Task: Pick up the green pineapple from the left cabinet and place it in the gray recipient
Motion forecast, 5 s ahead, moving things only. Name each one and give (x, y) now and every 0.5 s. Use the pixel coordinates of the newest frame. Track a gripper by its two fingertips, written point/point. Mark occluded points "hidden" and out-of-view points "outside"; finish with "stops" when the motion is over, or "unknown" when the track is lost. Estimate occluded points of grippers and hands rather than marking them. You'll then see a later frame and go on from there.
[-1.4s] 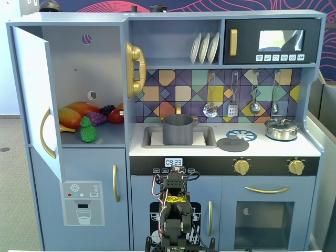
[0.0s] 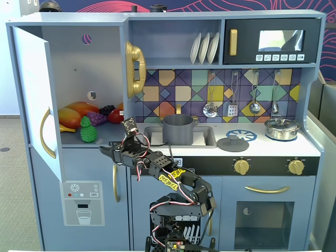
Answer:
green toy pineapple: (88, 131) (88, 131) (88, 131) (88, 131) (88, 130) (97, 127) (120, 119) (142, 111) hidden hidden hidden
black robot gripper: (99, 148)/(109, 144) (89, 142)/(108, 136) (82, 140)/(104, 132) (77, 138)/(99, 130) (76, 137)/(95, 130) (85, 133)/(103, 127) (108, 126)/(126, 120) (132, 119)/(149, 113) (158, 107)/(173, 106) (163, 98)/(185, 103) (164, 102)/(185, 107)

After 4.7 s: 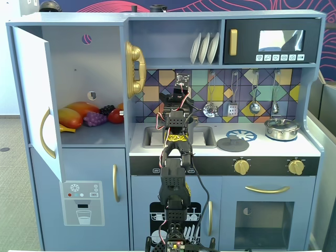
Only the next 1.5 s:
black robot gripper: (160, 96)/(186, 103) (167, 107)/(184, 110) (174, 160)/(180, 161) (174, 177)/(178, 177)

